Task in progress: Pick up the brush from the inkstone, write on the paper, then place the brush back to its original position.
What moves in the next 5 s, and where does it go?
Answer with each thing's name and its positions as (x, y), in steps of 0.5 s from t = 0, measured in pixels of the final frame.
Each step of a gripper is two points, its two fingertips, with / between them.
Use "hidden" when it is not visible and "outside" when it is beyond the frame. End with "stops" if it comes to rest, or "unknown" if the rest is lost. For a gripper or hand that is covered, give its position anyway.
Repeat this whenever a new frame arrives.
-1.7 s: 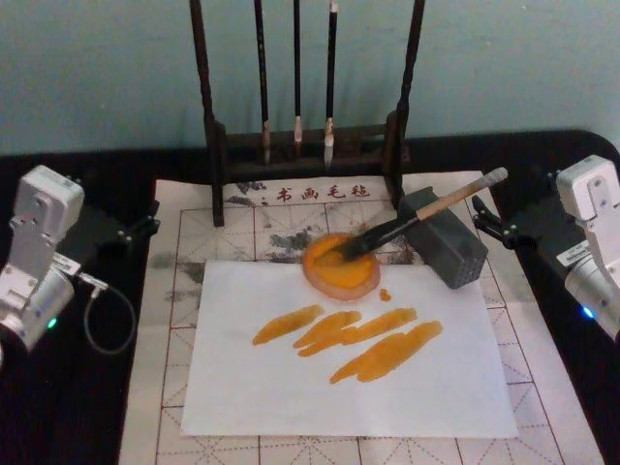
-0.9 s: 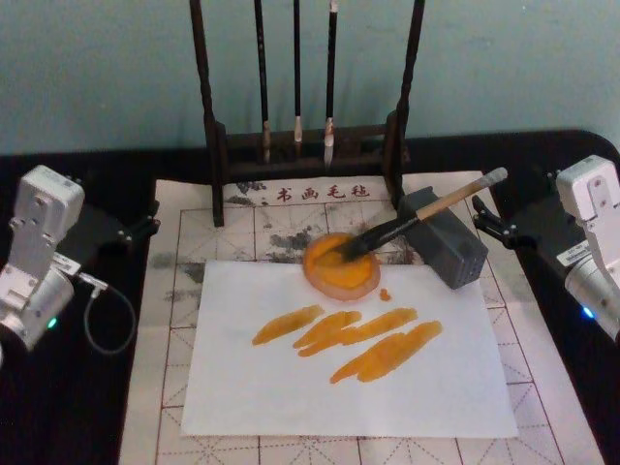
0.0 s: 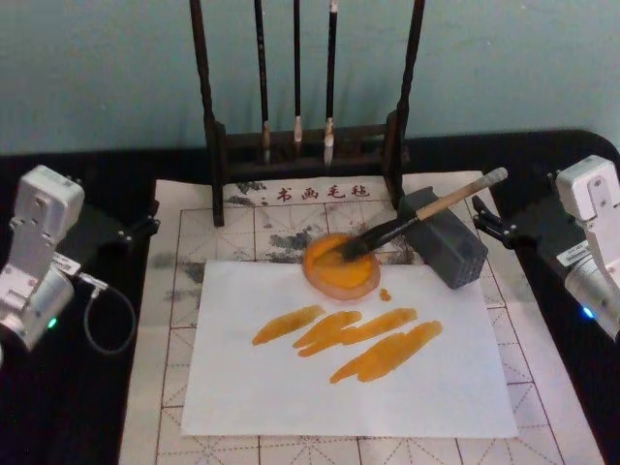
robot's right gripper: (477, 197)/(533, 166) (485, 190)/(543, 163) (492, 188)/(546, 176) (480, 184)/(517, 191) (465, 173)/(489, 191) (457, 167)/(475, 191) (457, 164)/(473, 189) (458, 164)/(474, 189) (458, 164)/(474, 189) (460, 168)/(470, 184) (465, 175)/(468, 180)

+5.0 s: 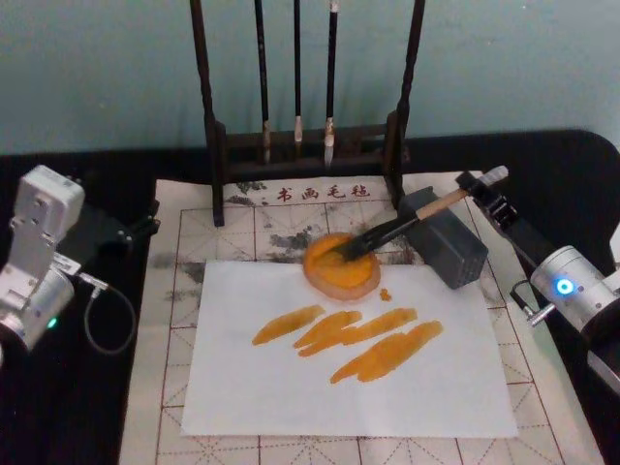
large calligraphy brush with wooden handle: (410, 219) (411, 218) (412, 217) (421, 196) (419, 188) (419, 211) (418, 231) (413, 245) (405, 260) (400, 271) (405, 273)
robot's right gripper: (465, 175)/(468, 180) (465, 175)/(468, 180) (470, 172)/(472, 177) (486, 154)/(487, 160) (487, 139)/(487, 144) (472, 154)/(474, 157) (470, 167)/(472, 169) (458, 180)/(462, 182) (448, 193)/(451, 194) (435, 207)/(439, 208) (444, 204)/(447, 205)

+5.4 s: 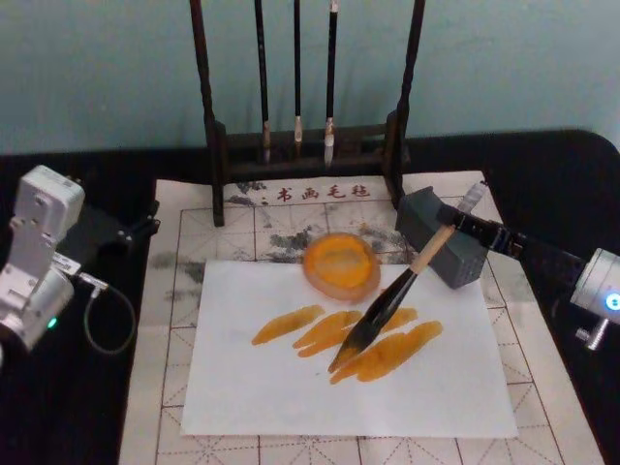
large calligraphy brush with wooden handle: (406, 277) (406, 284) (422, 274) (440, 261) (452, 246) (445, 230) (438, 214) (430, 201) (421, 201) (418, 207) (417, 210)
robot's right gripper: (444, 208)/(448, 209) (444, 220)/(448, 221) (465, 208)/(470, 209) (483, 197)/(487, 199) (500, 183)/(504, 185) (511, 162)/(513, 166) (508, 153)/(510, 158) (496, 148)/(498, 153) (481, 150)/(484, 155) (473, 159)/(476, 163) (470, 163)/(474, 168)

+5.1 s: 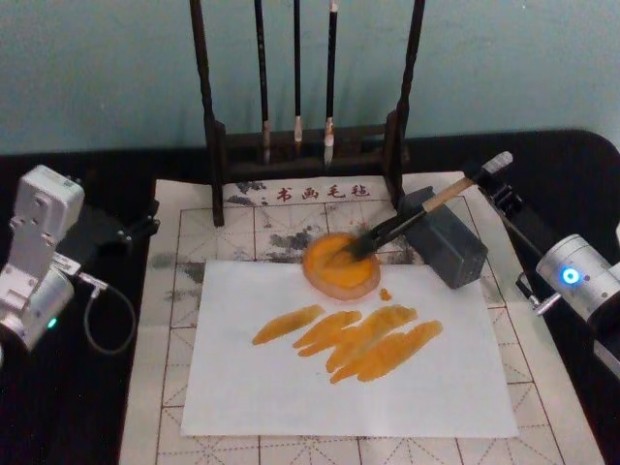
robot's right gripper: (470, 164)/(473, 168) (470, 164)/(473, 169) (470, 165)/(473, 169) (465, 158)/(475, 172) (463, 154)/(479, 178) (468, 153)/(487, 175) (480, 184)/(520, 188) (485, 213)/(531, 208) stops

